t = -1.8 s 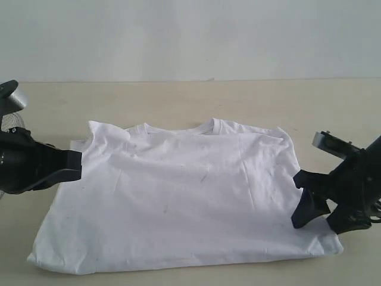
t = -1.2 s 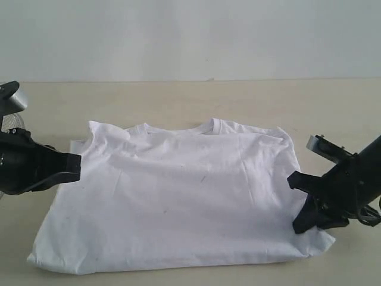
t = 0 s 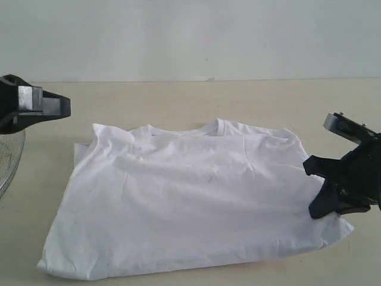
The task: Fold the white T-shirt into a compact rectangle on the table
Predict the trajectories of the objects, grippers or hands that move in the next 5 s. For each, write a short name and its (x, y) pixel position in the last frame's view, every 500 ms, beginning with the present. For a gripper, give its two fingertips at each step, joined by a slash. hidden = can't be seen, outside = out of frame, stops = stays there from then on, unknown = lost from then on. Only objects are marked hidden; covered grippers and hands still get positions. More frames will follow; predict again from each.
white T-shirt: (188, 198) (188, 198) (170, 199) (156, 199) (144, 202) (133, 207) (123, 211) (117, 212) (111, 213) (106, 215) (101, 217)
robot's left gripper: (67, 106)/(70, 106) (65, 109)/(67, 109) (65, 110)/(67, 110) (67, 113)/(69, 114) (68, 119)/(71, 119) (48, 123)/(51, 124) (39, 142)/(42, 143) (50, 199)/(53, 200) (34, 161)/(37, 161) (31, 163)/(34, 164) (28, 145)/(31, 146)
robot's right gripper: (312, 216)/(312, 216) (303, 195)/(303, 195) (274, 178)/(274, 178) (196, 176)/(196, 176) (136, 185)/(136, 185) (105, 197)/(105, 197) (85, 190)/(85, 190) (87, 188)/(87, 188) (70, 193)/(70, 193) (56, 215)/(56, 215) (35, 186)/(35, 186)

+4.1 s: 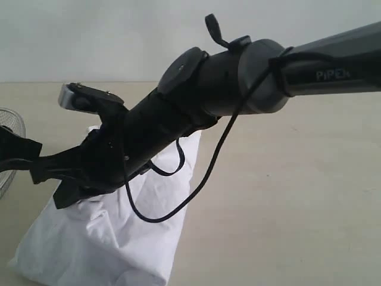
white T-shirt: (110, 213) (105, 215) (100, 218) (101, 218) (103, 218) (105, 218) (105, 218) (121, 216) (159, 213) (178, 213) (179, 213)
robot's left gripper: (32, 163)/(35, 163) (31, 163)/(34, 164) (29, 144)/(32, 144) (28, 152)/(31, 152) (26, 154)/(29, 154) (26, 154)/(29, 155) (26, 154)/(29, 155) (26, 154)/(29, 155) (111, 156)/(113, 156) (141, 171)/(159, 161) (159, 184)/(177, 173)
robot's right gripper: (59, 199)/(59, 199) (48, 204)/(48, 204) (39, 196)/(39, 196) (48, 202)/(84, 194) (154, 154)/(184, 155) (156, 192)/(189, 200) (153, 196)/(184, 207) (167, 196)/(168, 197) (232, 181)/(233, 181) (220, 174)/(239, 179) (221, 174)/(239, 177)

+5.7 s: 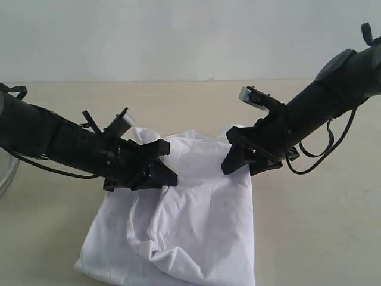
white T-shirt: (179, 213) (176, 212) (171, 212) (166, 211) (165, 211) (166, 211) (168, 211) (171, 211) stops
robot's left gripper: (174, 184)/(176, 183) (171, 168)/(173, 168) (154, 174)/(157, 174) (140, 176)/(142, 176) (134, 184)/(139, 184) (122, 199)/(150, 194) (134, 203)/(160, 195) (138, 205)/(164, 198) (138, 202)/(164, 194) (146, 198)/(171, 189) (144, 195)/(166, 188)
robot's right gripper: (221, 172)/(239, 176) (230, 172)/(249, 176) (232, 173)/(251, 177) stops

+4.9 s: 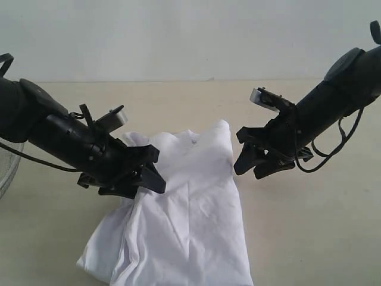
robot's left gripper: (144, 196)/(166, 190) (144, 192)/(166, 186) (153, 188)/(164, 185) (154, 191)/(160, 190) (127, 192)/(150, 187) (124, 171)/(126, 171) (121, 165)/(123, 165) (138, 174)/(140, 174) (125, 174)/(127, 174) (119, 161)/(121, 160) (103, 162)/(105, 161)
robot's right gripper: (234, 172)/(252, 177) (234, 172)/(252, 177) (234, 172)/(252, 177) (234, 172)/(252, 177) (234, 173)/(252, 177) (235, 165)/(254, 169) (178, 157)/(181, 157) (176, 190)/(176, 190) (174, 189)/(174, 189) (170, 165)/(170, 165) (203, 196)/(203, 196)

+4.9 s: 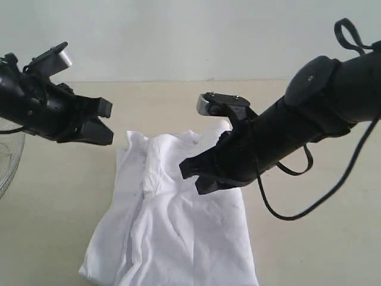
robot's left gripper: (110, 143)/(112, 142) (85, 206)/(87, 206) (78, 237)/(80, 236) (77, 240)/(79, 240) (76, 239)/(79, 239) (83, 232)/(85, 232) (114, 218)/(116, 217) (126, 210)/(141, 203) (131, 218)/(146, 211) (128, 218)/(144, 210) (131, 219)/(149, 210)
robot's right gripper: (198, 189)/(198, 189) (224, 230)/(224, 230) (237, 241)/(237, 241) stops

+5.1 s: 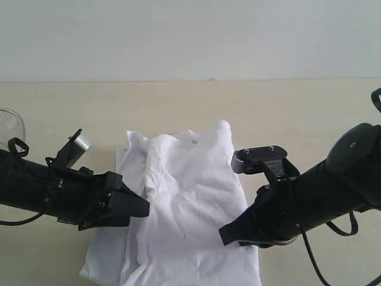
white T-shirt: (176, 212) (176, 212) (176, 212) (177, 212) (178, 211) (178, 211) (178, 211) (176, 211) (174, 210) (172, 210) (168, 209)
robot's left gripper: (131, 219)/(150, 210) (130, 220)/(150, 210) (137, 230)/(156, 218) (141, 226)/(159, 213) (145, 215)/(162, 201) (148, 214)/(165, 203) (154, 209)/(158, 207) (157, 198)/(158, 197) (145, 188)/(147, 187) (133, 191)/(135, 191) (124, 190)/(126, 189)
robot's right gripper: (238, 239)/(238, 239) (238, 239)/(238, 239) (238, 238)/(238, 238) (238, 238)/(238, 238) (239, 236)/(239, 236) (239, 237)/(239, 237) (239, 237)/(239, 237) (238, 223)/(238, 223) stops

